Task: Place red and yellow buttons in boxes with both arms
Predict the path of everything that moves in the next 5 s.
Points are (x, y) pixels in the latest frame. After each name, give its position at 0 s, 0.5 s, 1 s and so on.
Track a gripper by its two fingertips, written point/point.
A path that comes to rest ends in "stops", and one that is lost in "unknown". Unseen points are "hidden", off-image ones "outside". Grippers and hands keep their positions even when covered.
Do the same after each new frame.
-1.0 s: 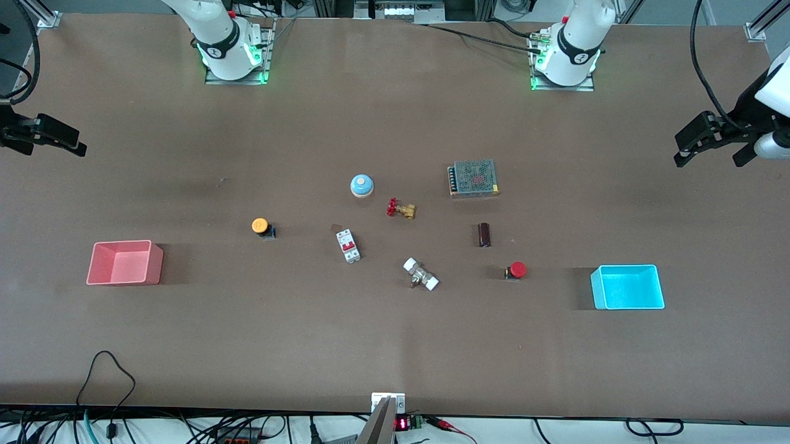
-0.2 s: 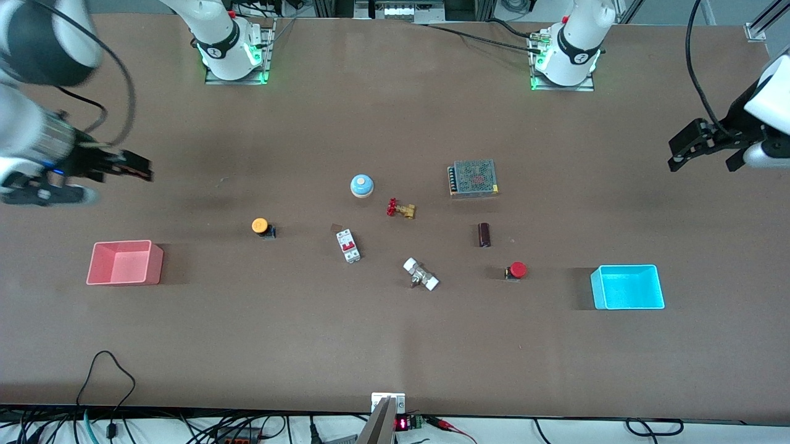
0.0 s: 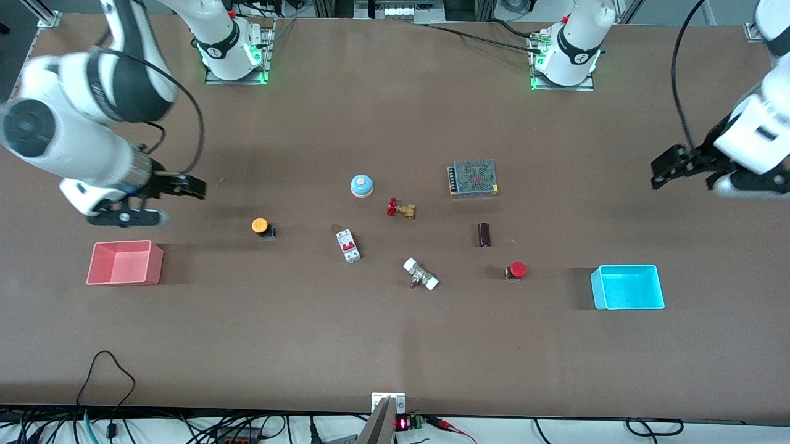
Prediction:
yellow push button: (263, 228) (263, 228) (263, 228) (263, 228) (263, 228) (263, 228) (253, 233) (217, 240) (166, 242) (114, 245) (104, 248)
red push button: (516, 270) (516, 270) (516, 270) (516, 270) hidden hidden (551, 284) (592, 292) (606, 290) (620, 287) (623, 287)
robot's left gripper: (655, 184)/(706, 185) (569, 234)/(612, 235) (518, 261)/(556, 259) (506, 274)/(540, 271) (500, 271)/(528, 269) (508, 272)/(522, 271) (543, 289)/(559, 286) (604, 295)/(620, 293) (631, 289)/(646, 288) (618, 286)/(633, 286) (615, 291)/(642, 289)
robot's right gripper: (157, 194)/(198, 195) (211, 221)/(249, 219) (226, 227)/(261, 224) (240, 226)/(273, 222) (242, 229)/(275, 226) (249, 228)/(271, 226) (253, 231)/(268, 229) (164, 244)/(181, 245) (87, 242)/(104, 244) (95, 247)/(112, 248) (101, 240)/(117, 241)

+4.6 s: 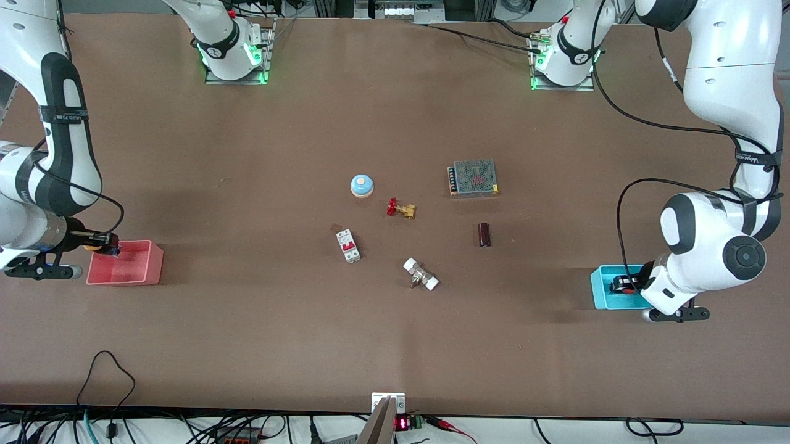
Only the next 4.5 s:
yellow push button: (100, 245) (105, 249) (111, 253) (116, 257) (122, 260) stops
robot's left gripper: (617, 287)/(633, 286) (617, 294)/(646, 292) (628, 280)/(668, 276) (678, 233)/(728, 231) (698, 191)/(754, 190) (683, 181)/(736, 181) (683, 176)/(736, 175) stops
robot's right gripper: (98, 242)/(115, 243) (102, 243)/(118, 244) (108, 251)/(124, 251) (116, 254)/(131, 255) (119, 258)/(135, 258) (101, 265)/(134, 266) (78, 253)/(117, 251) (83, 214)/(125, 211) (43, 169)/(91, 170) (46, 157)/(95, 157)

